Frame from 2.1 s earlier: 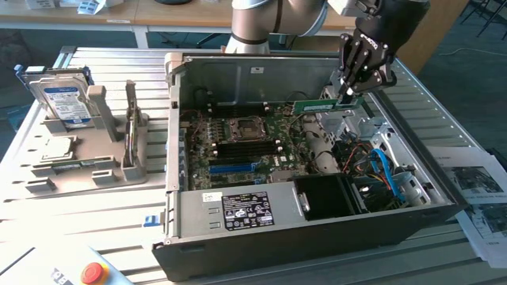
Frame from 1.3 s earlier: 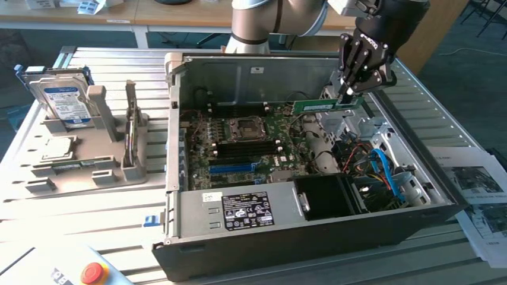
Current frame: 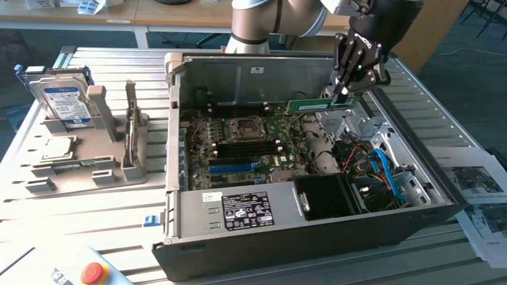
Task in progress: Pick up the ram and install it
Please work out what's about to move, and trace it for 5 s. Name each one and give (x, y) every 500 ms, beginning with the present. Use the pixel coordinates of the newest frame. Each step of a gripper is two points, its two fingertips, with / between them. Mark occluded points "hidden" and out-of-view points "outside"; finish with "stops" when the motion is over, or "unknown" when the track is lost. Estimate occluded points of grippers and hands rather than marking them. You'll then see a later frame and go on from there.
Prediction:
green RAM stick: (322, 105) (318, 105) (312, 105) (306, 105) (303, 105) (301, 105) (299, 105) (299, 105) (295, 105) (293, 105) (291, 105)
gripper: (337, 99)/(338, 100) (332, 99)/(332, 100) (324, 99)/(325, 100) (320, 99)/(320, 100) (315, 99)/(316, 100) (315, 100)/(315, 100) (315, 100)/(315, 100) (315, 100)/(315, 100) (312, 99)/(312, 100) (307, 100)/(308, 100) (305, 100)/(305, 101)

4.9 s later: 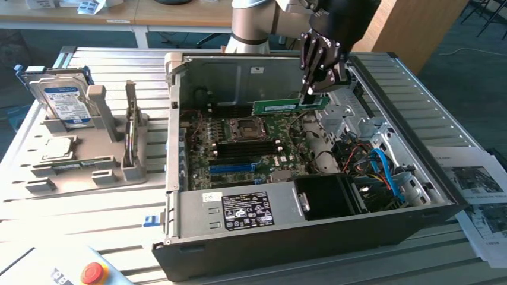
green RAM stick: (291, 105) (291, 105) (290, 105) (289, 104) (288, 100) (286, 96) (284, 95) (282, 94) (277, 93) (271, 92) (268, 91)
gripper: (305, 100)/(305, 101) (305, 100)/(305, 101) (305, 100)/(305, 101) (304, 98)/(305, 99) (303, 95)/(303, 96) (301, 90)/(301, 91) (300, 89)/(300, 89) (298, 88)/(298, 89) (292, 87)/(293, 88) (285, 85)/(286, 86) (282, 85)/(283, 86)

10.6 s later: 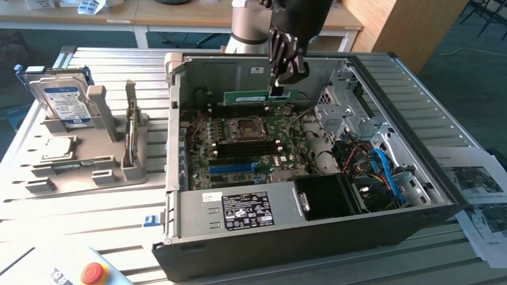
green RAM stick: (260, 97) (259, 99) (259, 101) (259, 102) (258, 102) (258, 102) (258, 102) (258, 103) (258, 105) stops
gripper: (274, 92)/(274, 93) (273, 96)/(274, 96) (273, 97)/(273, 98) (273, 97)/(273, 98) (273, 97)/(273, 98) (272, 97)/(273, 98) (272, 97)/(273, 98) (272, 97)/(273, 98) (272, 99)/(272, 99) (271, 101)/(271, 102) (271, 104)/(271, 104)

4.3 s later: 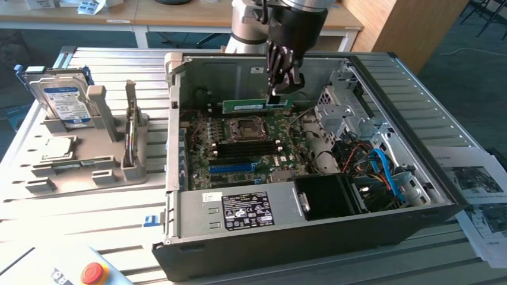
green RAM stick: (257, 105) (257, 108) (257, 109) (257, 111) (257, 112) (256, 114) (256, 116) (256, 118) (256, 120) stops
gripper: (271, 100)/(272, 101) (271, 103)/(271, 104) (270, 105)/(271, 106) (270, 106)/(271, 107) (270, 107)/(270, 108) (269, 110)/(270, 110) (269, 112)/(269, 113) (269, 114)/(269, 114) (268, 115)/(268, 116) stops

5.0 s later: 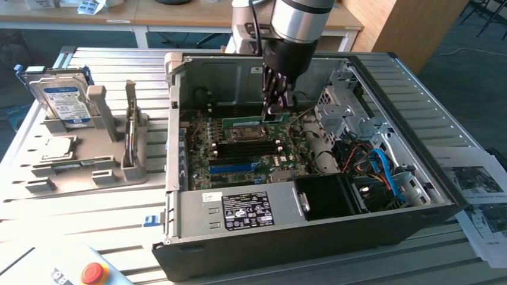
green RAM stick: (255, 123) (255, 123) (255, 123) (254, 125) (254, 127) (253, 129) (253, 131) (253, 133) (253, 135) stops
gripper: (268, 118)/(268, 118) (268, 118)/(268, 118) (267, 119)/(268, 119) (267, 120)/(267, 121) (267, 122)/(267, 123) (266, 124)/(266, 125) (266, 126)/(266, 127) (265, 128)/(266, 129) (265, 130)/(265, 131) stops

